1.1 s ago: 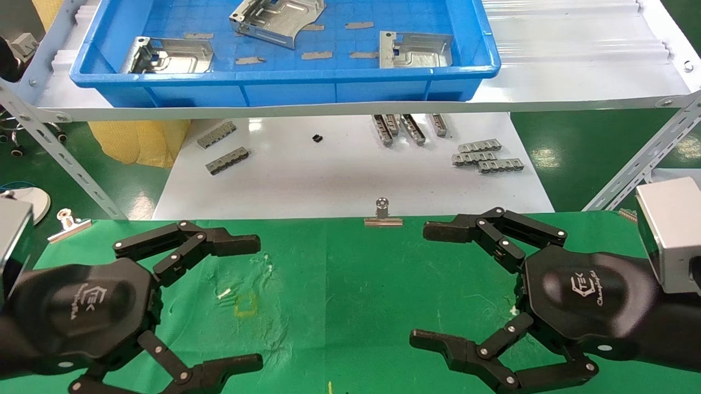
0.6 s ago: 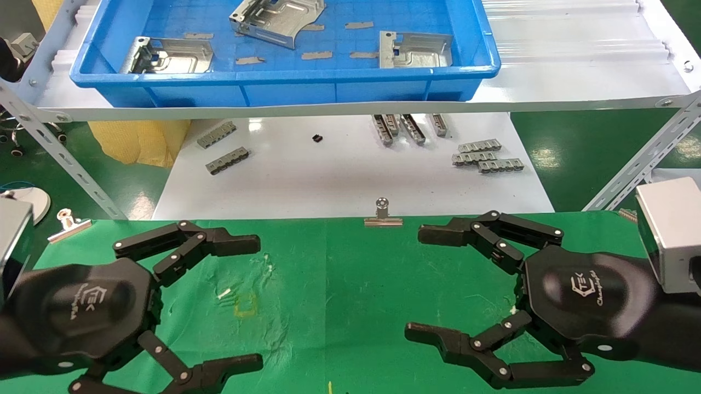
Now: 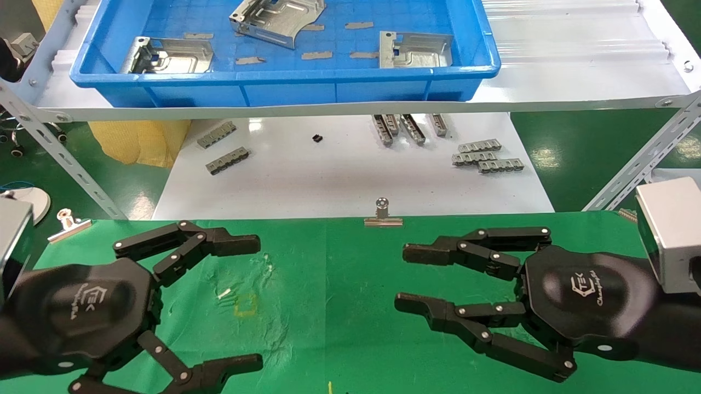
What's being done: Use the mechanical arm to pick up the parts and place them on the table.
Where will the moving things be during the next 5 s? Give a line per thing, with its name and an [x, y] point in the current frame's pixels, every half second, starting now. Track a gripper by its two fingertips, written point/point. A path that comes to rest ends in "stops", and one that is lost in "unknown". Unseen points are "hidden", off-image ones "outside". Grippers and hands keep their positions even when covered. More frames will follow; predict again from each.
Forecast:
stamped metal bracket plate: [277, 17] [277, 17] [277, 17] [277, 17] [277, 17] [282, 19] [283, 8] [276, 57] [261, 179] [251, 296] [250, 304]
robot's left gripper: [258, 349]/[257, 252] [269, 179]/[250, 112] outside [273, 3]/outside [275, 6]/outside [277, 2]/outside outside outside [272, 136]/[271, 127] [269, 271]/[270, 263] [262, 272]/[263, 265]
robot's right gripper: [440, 302]/[443, 254] [436, 284]/[437, 269] [435, 278]/[436, 274] [435, 278]/[436, 274] [436, 284]/[437, 269] [440, 301]/[442, 255] [448, 318]/[451, 244] [452, 324]/[455, 241] stops

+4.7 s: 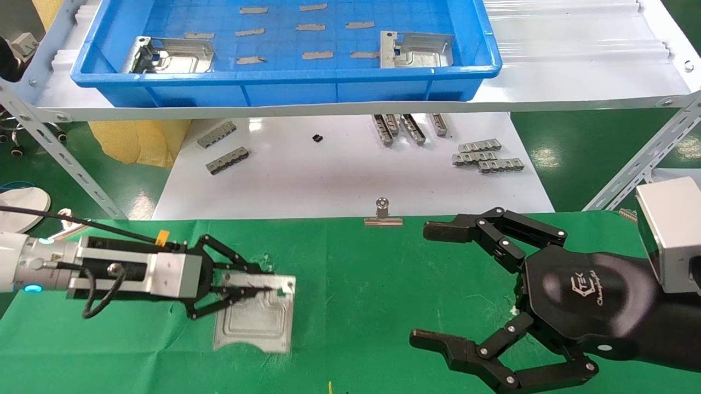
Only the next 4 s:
stamped metal bracket plate: [255, 313] [246, 298] [250, 299] stops
robot's left gripper: [268, 276]/[269, 268] [261, 272]/[262, 265] [264, 279]/[264, 262] [265, 282]/[259, 248] [266, 278]/[256, 232] [266, 267]/[253, 216] [263, 272]/[251, 212] [259, 314]/[253, 233] [257, 365]/[258, 262]

